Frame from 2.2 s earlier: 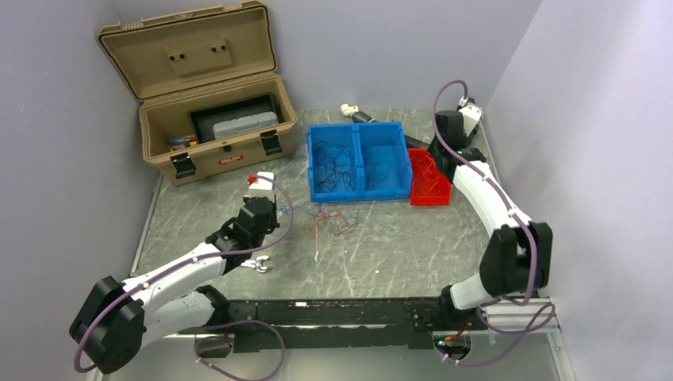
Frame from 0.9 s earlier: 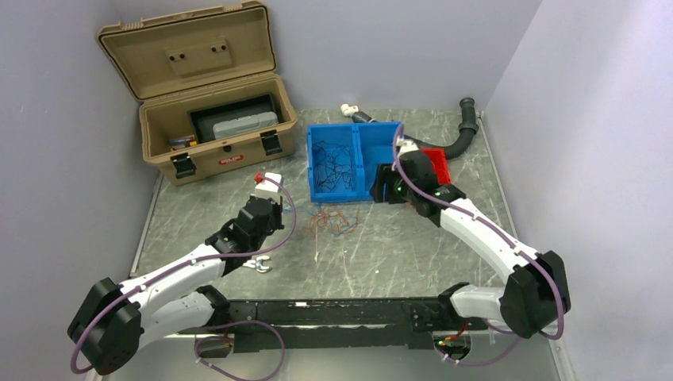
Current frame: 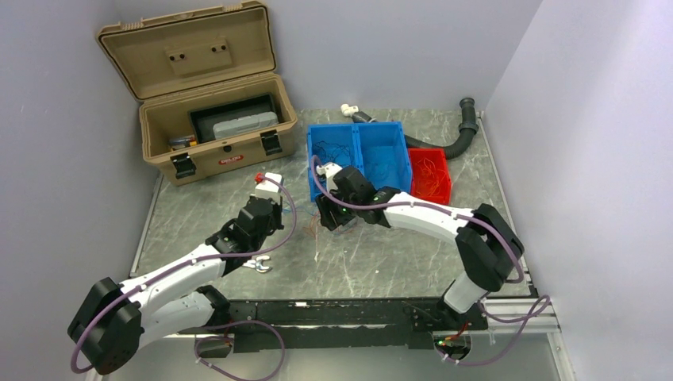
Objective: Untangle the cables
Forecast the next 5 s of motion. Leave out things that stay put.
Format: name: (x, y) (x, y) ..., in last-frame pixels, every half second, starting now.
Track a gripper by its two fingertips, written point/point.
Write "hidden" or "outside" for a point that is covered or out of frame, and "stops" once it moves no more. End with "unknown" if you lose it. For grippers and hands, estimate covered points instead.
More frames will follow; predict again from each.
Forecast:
orange cable: (330, 221) (330, 221) (332, 219) (335, 216) (375, 196) (444, 207) (472, 196) (472, 161) (459, 143) (443, 162) (430, 177)
blue cable: (286, 212) (286, 212) (283, 212) (278, 213) hidden hidden hidden (273, 219) (277, 216) stops
robot's left gripper: (279, 204)/(279, 204) (278, 205)/(278, 205) (276, 205)/(276, 205) (267, 205)/(267, 205) (237, 209)/(237, 209) (217, 217)/(217, 217) (248, 217)/(248, 217) (268, 205)/(268, 205) stops
robot's right gripper: (322, 223)/(334, 214) (318, 229)/(328, 220) (325, 228)/(329, 224) (340, 215)/(341, 214) (433, 181)/(434, 181) (485, 194)/(486, 195) (485, 180)/(485, 180) (500, 132)/(501, 132) (475, 116)/(476, 116) (446, 153)/(446, 153) (436, 171)/(437, 171)

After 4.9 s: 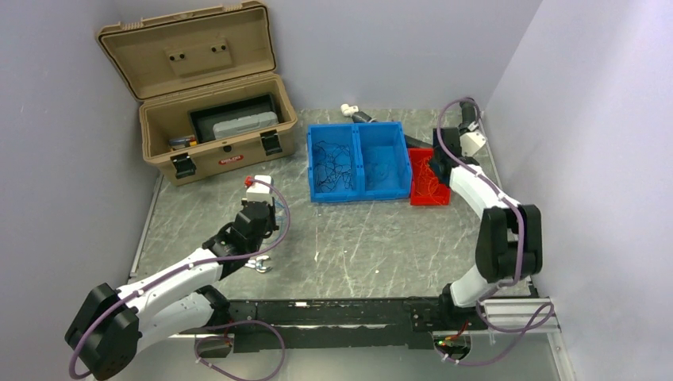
blue cable: (278, 216) (278, 216) (278, 216) (282, 218) (290, 220) (292, 220) (292, 220) (291, 220) (311, 207) (352, 182) (380, 166)
robot's left gripper: (271, 206)/(271, 206) (271, 206)/(271, 206) (271, 206)/(271, 206) (254, 208)/(284, 209) (246, 225)/(275, 219) (251, 239)/(275, 229) (254, 238)/(272, 228) (262, 234)/(262, 234) (282, 212)/(282, 212) (345, 165)/(345, 165) (383, 148)/(392, 149)
robot's right gripper: (441, 166)/(441, 166) (428, 166)/(428, 167) (423, 163)/(425, 164) (425, 137)/(448, 153) (373, 165)/(400, 170) (314, 217)/(337, 210) (302, 221)/(313, 218) (304, 219)/(304, 219) (306, 195)/(307, 195) (374, 152)/(375, 153) (399, 152)/(399, 153)

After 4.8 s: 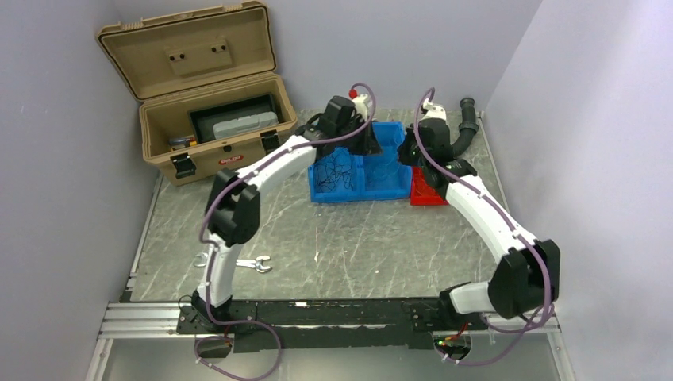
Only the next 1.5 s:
robot's left gripper: (382, 152)/(382, 152) (363, 150)/(384, 152) (323, 139)/(349, 146) (271, 185)/(299, 189)
robot's right gripper: (399, 149)/(400, 149) (392, 149)/(392, 149) (381, 150)/(387, 151) (385, 136)/(414, 138)

